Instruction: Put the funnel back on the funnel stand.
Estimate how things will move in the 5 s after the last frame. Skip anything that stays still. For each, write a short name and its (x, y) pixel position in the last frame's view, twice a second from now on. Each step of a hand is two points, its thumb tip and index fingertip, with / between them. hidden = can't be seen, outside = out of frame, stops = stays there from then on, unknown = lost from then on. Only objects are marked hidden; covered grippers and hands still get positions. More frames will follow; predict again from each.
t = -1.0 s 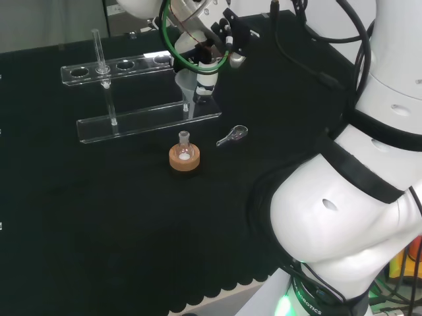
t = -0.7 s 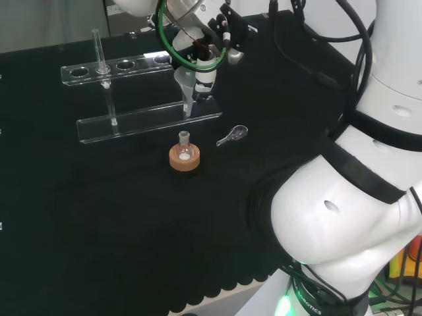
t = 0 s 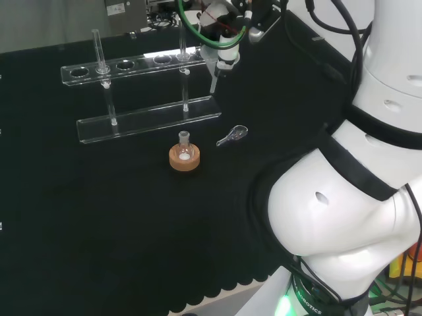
translucent plastic funnel: (214, 64) (208, 38) (210, 20) (213, 20) (213, 20) (211, 23) (211, 28) (211, 32) (210, 35) (208, 40) (203, 51)
five-fingered robot hand: (222, 74)/(216, 61) (213, 49)/(210, 35) (212, 32)/(212, 18) (215, 29)/(214, 17) (214, 29)/(214, 17) (212, 32)/(212, 20) (212, 37)/(212, 24) (212, 41)/(212, 28) (211, 44)/(211, 31) (208, 47)/(208, 35) (202, 52)/(202, 40)

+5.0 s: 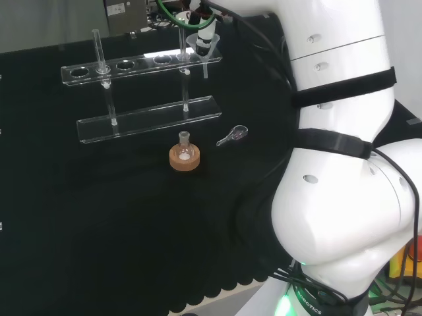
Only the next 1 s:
five-fingered robot hand: (202, 52)/(202, 40) (202, 50)/(204, 38) (211, 43)/(214, 30)

